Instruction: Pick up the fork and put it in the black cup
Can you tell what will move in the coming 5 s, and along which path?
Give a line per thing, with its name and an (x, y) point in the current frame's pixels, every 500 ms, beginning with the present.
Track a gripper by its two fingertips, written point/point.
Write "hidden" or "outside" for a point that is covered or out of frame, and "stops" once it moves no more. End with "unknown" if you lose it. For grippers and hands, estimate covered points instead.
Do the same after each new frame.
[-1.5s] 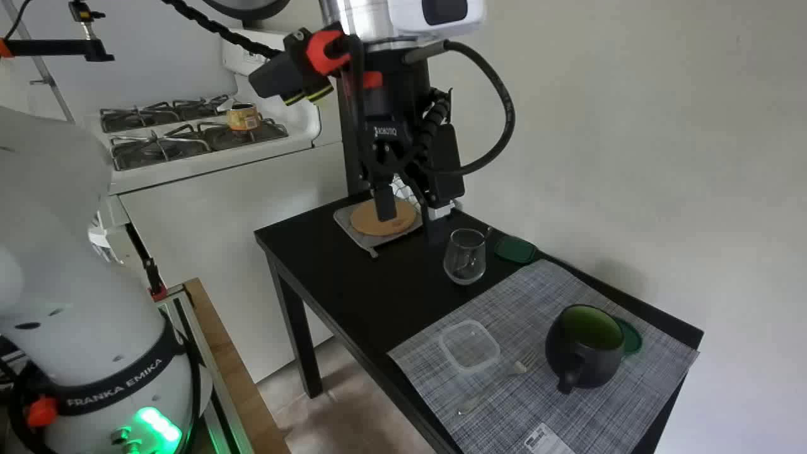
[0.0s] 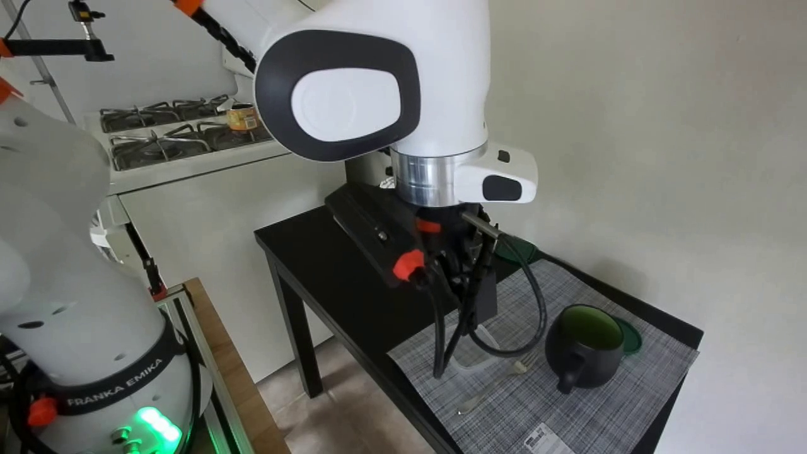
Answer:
clear plastic container: (469, 347) (469, 347) (469, 347) (469, 347) (469, 347) hidden hidden hidden hidden hidden (470, 323)
gripper: (468, 329)/(428, 287) (479, 326)/(440, 286) (483, 356)/(448, 316) (520, 376)/(477, 332) (526, 387)/(481, 342) (526, 402)/(478, 357) (541, 426)/(493, 378) (524, 433)/(481, 386) (506, 410)/(468, 367) (515, 385)/(478, 345) (519, 392)/(488, 360)

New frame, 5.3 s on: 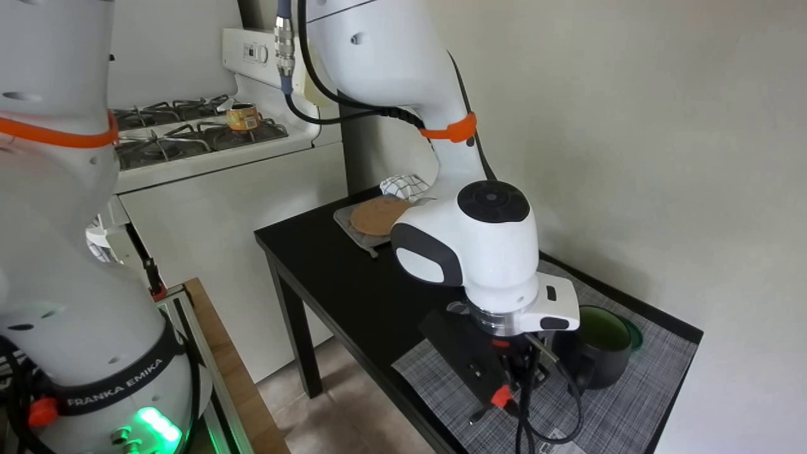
silver fork: (504, 393) (507, 404) (477, 387) (447, 296) (488, 238) hidden hidden hidden hidden hidden hidden
gripper: (517, 386)/(501, 370) (521, 399)/(517, 396) (484, 383)/(481, 380) (450, 292)/(447, 289) (504, 231)/(501, 227) (538, 223)/(536, 220) (595, 214)/(591, 211) (624, 237)/(620, 234) (622, 278)/(618, 275) (630, 291)/(626, 288) (619, 312)/(615, 309)

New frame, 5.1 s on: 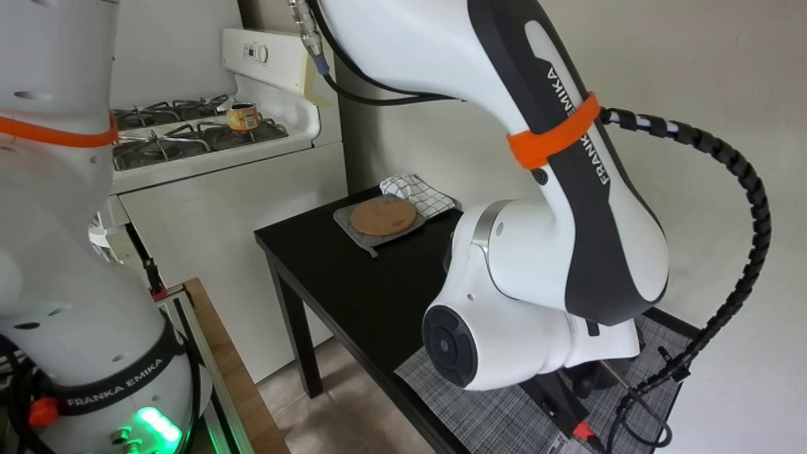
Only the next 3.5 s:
gripper: (618, 314)/(614, 312) (627, 324)/(604, 309) (663, 310)/(601, 280) (577, 260)/(521, 238) (527, 258)/(477, 230) (546, 260)/(492, 238) (524, 238)/(471, 238) (513, 250)/(462, 249)

